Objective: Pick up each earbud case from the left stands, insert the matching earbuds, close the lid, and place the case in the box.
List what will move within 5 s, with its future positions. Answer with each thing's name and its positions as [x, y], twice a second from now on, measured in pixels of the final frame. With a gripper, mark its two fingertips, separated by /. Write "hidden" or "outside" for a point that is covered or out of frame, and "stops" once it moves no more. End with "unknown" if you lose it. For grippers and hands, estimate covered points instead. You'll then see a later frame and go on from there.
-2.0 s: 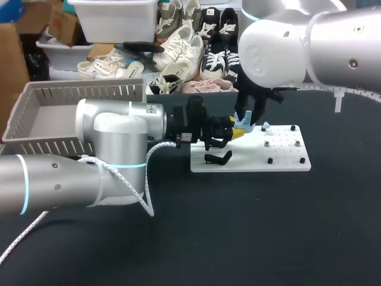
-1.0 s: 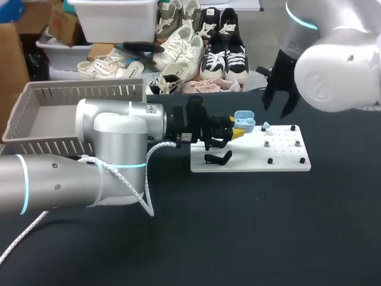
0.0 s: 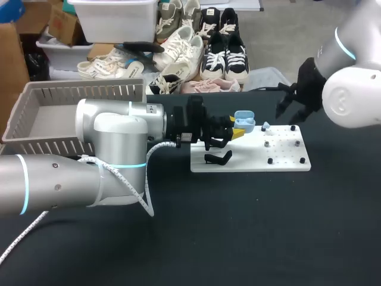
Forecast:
robot's right gripper: [278, 117]/[290, 122] [273, 120]/[285, 125] [269, 125]/[280, 131] [265, 126]/[276, 132] [263, 126]/[274, 132] [263, 125]/[274, 131] [263, 125]/[273, 131] [263, 125]/[273, 131] [263, 125]/[269, 130] stops

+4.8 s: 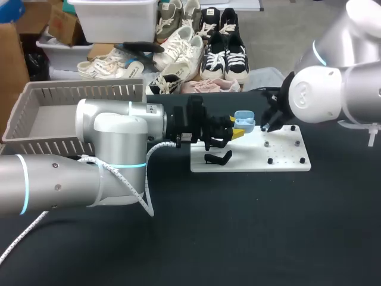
light blue earbud: [266, 126] [266, 124] [272, 122] [273, 126] [274, 130] [264, 131] [248, 126] [244, 121] stops
robot's right gripper: [264, 127]/[268, 130] [264, 124]/[268, 127] [269, 123]/[274, 125] [279, 126]/[284, 127] [276, 131]/[281, 131] [260, 135]/[265, 134] [243, 124]/[249, 123] [241, 119]/[246, 118] stops

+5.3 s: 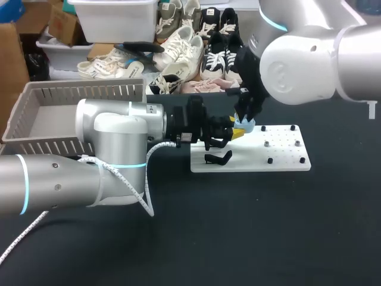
robot's right gripper: [241, 120]/[247, 119] [241, 118]/[246, 117] [241, 118]/[246, 117] [240, 119]/[245, 118] [239, 120]/[244, 119] [240, 121]/[245, 120] [238, 122]/[244, 121] [238, 122]/[243, 122] [234, 122]/[247, 120] stops

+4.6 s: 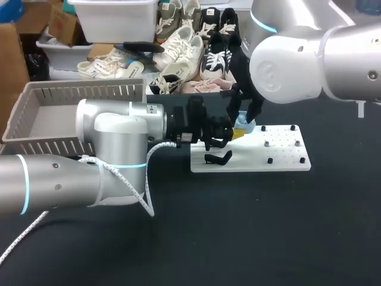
light blue earbud case: [245, 122] [245, 122] [245, 122] [245, 122] [245, 122] [245, 123] [245, 125] [231, 116] [196, 103] [161, 101] [126, 99]
robot's left gripper: [242, 124]/[244, 131] [242, 124]/[244, 131] [242, 124]/[244, 131] [242, 124]/[244, 131] [242, 124]/[244, 131] [242, 124]/[244, 131] [242, 124]/[244, 131] [234, 114]/[236, 121] [184, 101]/[187, 109] [140, 103]/[144, 111] [119, 100]/[125, 108]
robot's right gripper: [234, 122]/[247, 120] [233, 123]/[247, 120] [232, 119]/[247, 116] [239, 100]/[254, 99] [245, 105]/[260, 105] [246, 110]/[261, 110] [248, 112]/[263, 113] [271, 114]/[287, 118] [294, 136]/[311, 141] [293, 135]/[309, 140] [288, 137]/[304, 142]

